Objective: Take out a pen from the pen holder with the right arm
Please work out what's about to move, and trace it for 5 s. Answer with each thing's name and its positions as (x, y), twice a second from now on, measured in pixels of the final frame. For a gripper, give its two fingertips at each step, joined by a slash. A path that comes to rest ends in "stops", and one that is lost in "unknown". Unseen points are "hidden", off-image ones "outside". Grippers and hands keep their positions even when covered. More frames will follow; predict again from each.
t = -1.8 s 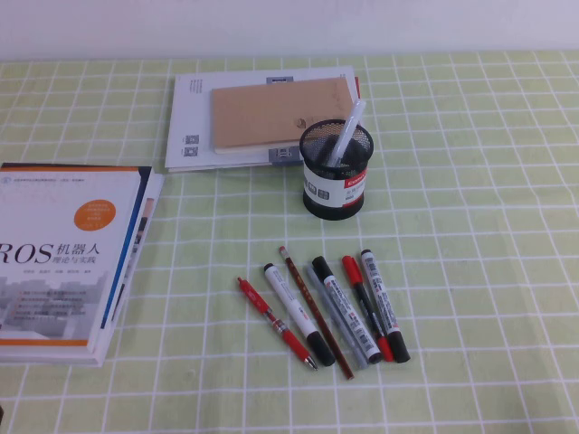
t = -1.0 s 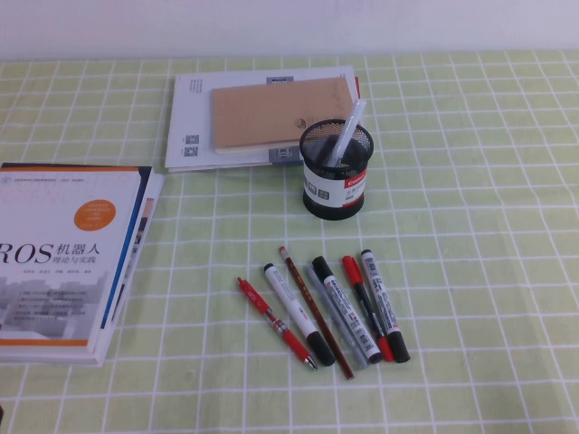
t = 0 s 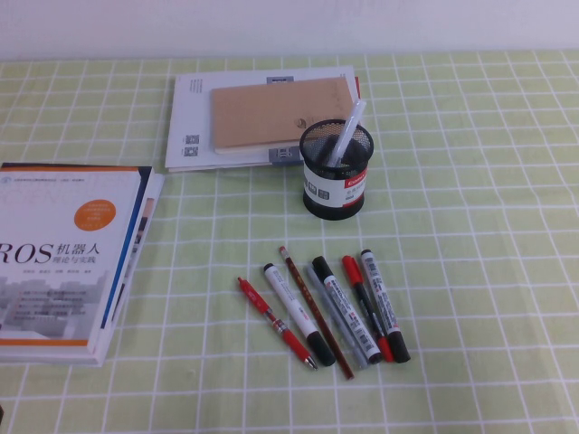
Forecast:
white marker pen: (343, 145) (343, 145) (343, 145) (343, 145) (343, 145) (343, 148) (343, 153) (342, 147) (345, 116) (374, 121) (358, 233)
black robot gripper: outside (504, 222)/(507, 196) (413, 169)/(419, 148) (356, 132)/(357, 112) (329, 112)/(324, 93) (332, 114)/(329, 96) (330, 116)/(328, 100) (326, 107)/(327, 94) (332, 62)/(333, 48) (352, 50)/(350, 29) (308, 164)/(299, 142)

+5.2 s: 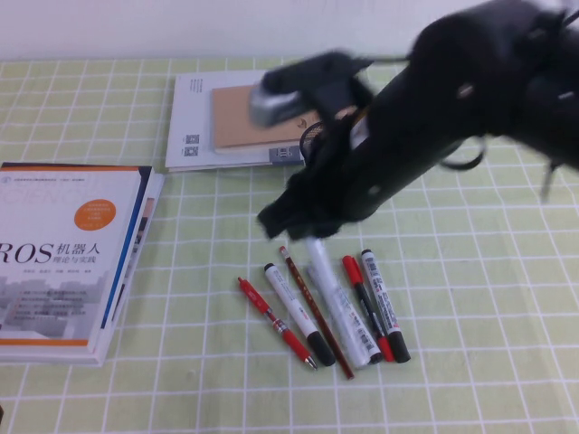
white marker pen: (335, 299) (277, 332) (265, 332) (266, 325) stops
black robot gripper: (271, 236)/(260, 216) (212, 288)/(202, 273) (197, 301)/(187, 288) (215, 286)/(204, 272) (286, 264)/(270, 237) (476, 298)/(445, 226) outside outside outside outside outside

